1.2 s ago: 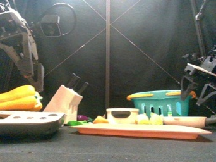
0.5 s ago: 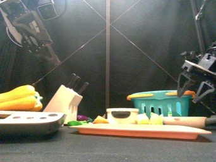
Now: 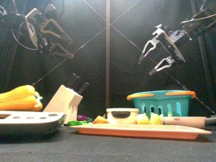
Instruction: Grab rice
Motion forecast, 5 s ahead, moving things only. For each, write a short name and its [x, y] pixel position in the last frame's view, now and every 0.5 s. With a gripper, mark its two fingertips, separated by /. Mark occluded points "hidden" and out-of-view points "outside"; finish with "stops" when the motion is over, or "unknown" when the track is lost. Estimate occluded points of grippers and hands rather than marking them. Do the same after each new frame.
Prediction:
left gripper: [71, 42]/[73, 57] [72, 46]/[69, 56] [67, 48]/[63, 58] [61, 50]/[58, 60] [58, 52]/[54, 62] [58, 53]/[54, 62] [58, 53]/[54, 63] [58, 54]/[54, 63] [58, 54]/[53, 64] stops
right gripper: [139, 64]/[150, 74] [108, 67]/[118, 80] [103, 75]/[115, 85] [98, 82]/[112, 90] [95, 91]/[110, 97] [93, 101]/[109, 105] [92, 109]/[109, 110] [91, 109]/[108, 111] [87, 107]/[103, 109] [90, 108]/[107, 110] [94, 110]/[110, 111]

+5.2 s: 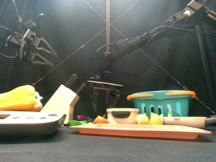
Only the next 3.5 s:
right gripper: [95, 111]/[112, 112] [96, 114]/[113, 115] [94, 115]/[112, 117] [91, 118]/[111, 119] [91, 120]/[111, 121] [92, 122]/[111, 122] [93, 122]/[111, 123] [96, 123]/[109, 123]

